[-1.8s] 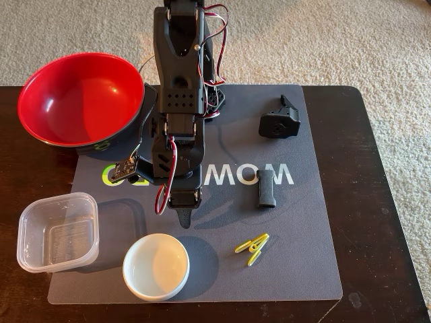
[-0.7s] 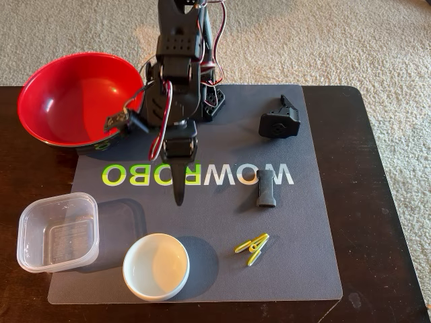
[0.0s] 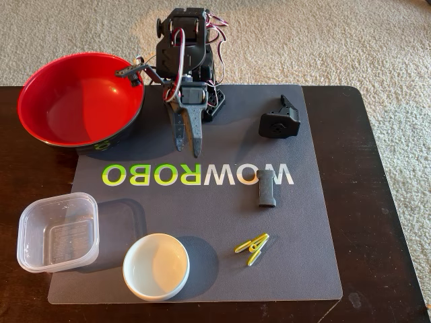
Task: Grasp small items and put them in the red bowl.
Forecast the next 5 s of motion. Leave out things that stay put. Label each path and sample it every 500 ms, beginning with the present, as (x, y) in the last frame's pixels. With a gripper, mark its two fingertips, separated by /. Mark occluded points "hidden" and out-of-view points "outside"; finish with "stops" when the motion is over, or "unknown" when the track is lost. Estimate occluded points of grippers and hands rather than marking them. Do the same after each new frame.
dark grey plastic handle piece: (266, 188) (266, 188) hidden hidden (244, 185) (143, 128) (99, 105) stops
black robot gripper: (197, 157)/(180, 150) (265, 177)/(220, 165) (272, 184)/(237, 178) (275, 190)/(250, 188) (251, 185)/(236, 182) (150, 134)/(144, 126) (90, 110)/(98, 94) (82, 120)/(96, 95) (131, 217)/(133, 192) (155, 264)/(151, 234) (153, 259)/(151, 240)

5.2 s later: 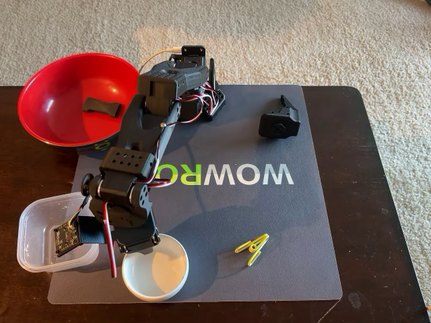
small white bowl: (156, 267) (137, 240) (122, 185) (102, 133) (96, 117) stops
clear plastic container: (59, 233) (59, 233) (59, 233) (59, 233) (59, 233) (59, 233) (59, 233) (59, 233) (45, 229) (46, 182) (64, 99)
black robot gripper: (150, 253)/(149, 242) (134, 218)/(135, 210) (123, 165)/(124, 158) (109, 117)/(112, 109) (95, 107)/(110, 88) (89, 115)/(107, 90) (59, 196)/(70, 162) (66, 222)/(69, 190) (62, 212)/(63, 195) (65, 163)/(67, 156) (84, 88)/(87, 82)

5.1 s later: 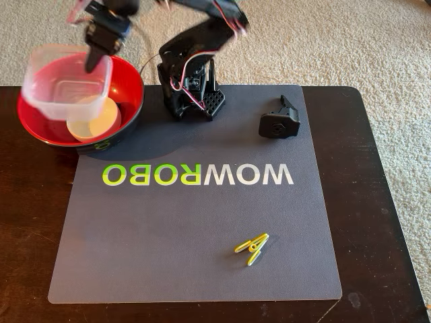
clear plastic container: (67, 82) (73, 110) (65, 111) (65, 111) (65, 111) (65, 111) (65, 111) (65, 111) (65, 111) (65, 111) (61, 110)
yellow clothespin: (254, 248) (254, 248) (254, 248) (254, 248) (254, 248) (215, 244) (160, 191) (110, 105) (95, 84) (92, 82) (102, 94)
black robot gripper: (88, 73)/(92, 67) (102, 110)/(112, 88) (151, 129)/(131, 109) (224, 208)/(203, 192) (260, 243)/(242, 231) (229, 241)/(217, 233) (178, 191)/(171, 184) (131, 112)/(131, 104) (108, 84)/(113, 75) (98, 73)/(106, 64) (119, 83)/(123, 73)

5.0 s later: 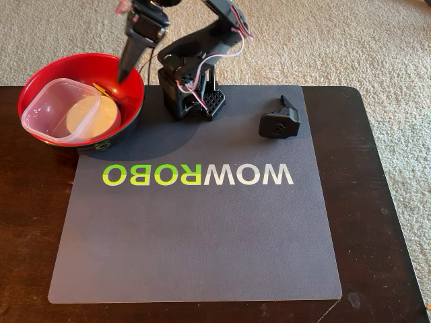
black pointed plastic bracket: (280, 121) (280, 121) (280, 121) (281, 122) (264, 150) (257, 166) (249, 183) (246, 194) (247, 199) (245, 205) (244, 211)
black robot gripper: (119, 83)/(123, 73) (244, 125)/(193, 123) (277, 92)/(246, 115) (286, 103)/(264, 124) (275, 128)/(261, 139) (272, 136)/(246, 145) (268, 145)/(231, 150) (266, 151)/(223, 161) (267, 156)/(227, 179) (263, 178)/(237, 191) (259, 200)/(246, 203)

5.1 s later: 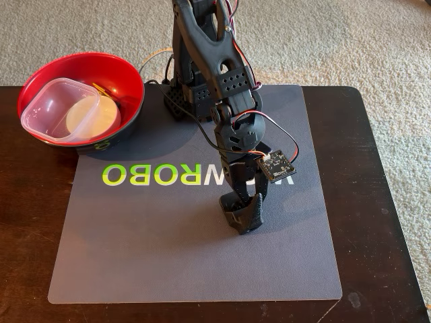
clear plastic container: (61, 110) (61, 110) (61, 110) (57, 99) (53, 94) (52, 96) stops
black pointed plastic bracket: (243, 212) (194, 179) (138, 138) (93, 77) (92, 64) (101, 81) (107, 96) stops
black robot gripper: (259, 204)/(248, 206) (216, 177)/(206, 176) (164, 146)/(156, 142) (112, 97)/(107, 92) (99, 85)/(97, 80) (110, 95)/(105, 87) (125, 103)/(117, 93) (129, 115)/(124, 101) (144, 137)/(136, 118) (154, 166)/(152, 147) (172, 188)/(170, 170)

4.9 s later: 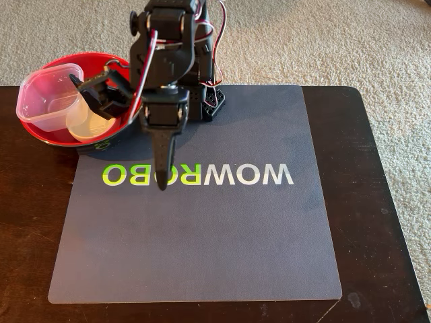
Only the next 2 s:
black robot gripper: (162, 190)/(164, 171) (208, 183)/(198, 167) (254, 176)/(232, 163) (270, 174)/(245, 162) (271, 174)/(245, 162)

